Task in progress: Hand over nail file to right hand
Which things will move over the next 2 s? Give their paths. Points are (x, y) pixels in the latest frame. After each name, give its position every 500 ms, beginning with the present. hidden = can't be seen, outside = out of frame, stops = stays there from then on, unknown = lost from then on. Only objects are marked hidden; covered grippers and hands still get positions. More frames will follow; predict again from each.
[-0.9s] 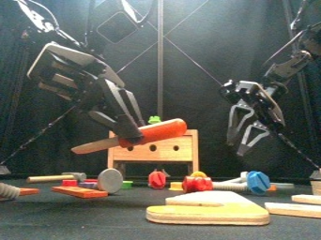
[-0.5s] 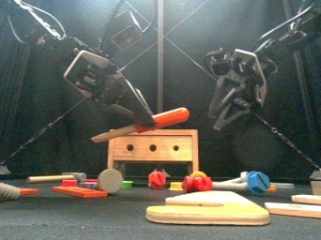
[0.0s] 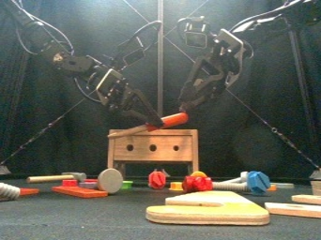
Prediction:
robot's right gripper: (192, 92) (181, 98) (181, 101) (179, 104) (179, 104)

